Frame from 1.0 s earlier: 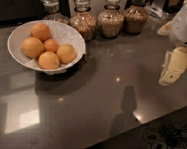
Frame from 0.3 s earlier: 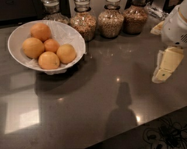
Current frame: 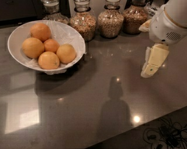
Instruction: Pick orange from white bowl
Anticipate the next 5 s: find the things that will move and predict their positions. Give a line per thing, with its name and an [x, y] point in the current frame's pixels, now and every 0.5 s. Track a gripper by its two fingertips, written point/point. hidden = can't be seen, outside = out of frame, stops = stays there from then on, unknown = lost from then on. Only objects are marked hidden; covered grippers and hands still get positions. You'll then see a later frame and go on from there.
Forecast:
robot gripper: [143, 76]/[140, 29] [132, 70]/[128, 26] [129, 71]/[125, 27] [115, 67]/[111, 26] [107, 65]/[103, 26] [99, 64]/[96, 26] [90, 62]/[86, 25] [81, 59]/[77, 25] [75, 54]/[71, 28] [73, 56]/[68, 30] [70, 56]/[66, 34]

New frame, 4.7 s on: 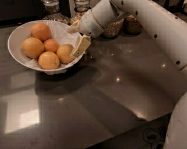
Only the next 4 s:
yellowish orange: [66, 54] [66, 54] [66, 54] [66, 53] [66, 53] [66, 53] [66, 53] [65, 50] [63, 45]
robot gripper: [72, 56]/[67, 31] [70, 56]/[66, 35] [68, 58]/[64, 38] [67, 61]/[63, 41] [65, 61]/[62, 44] [64, 61]/[62, 44] [64, 61]/[62, 44] [63, 59]/[59, 40] [62, 55]/[57, 34]

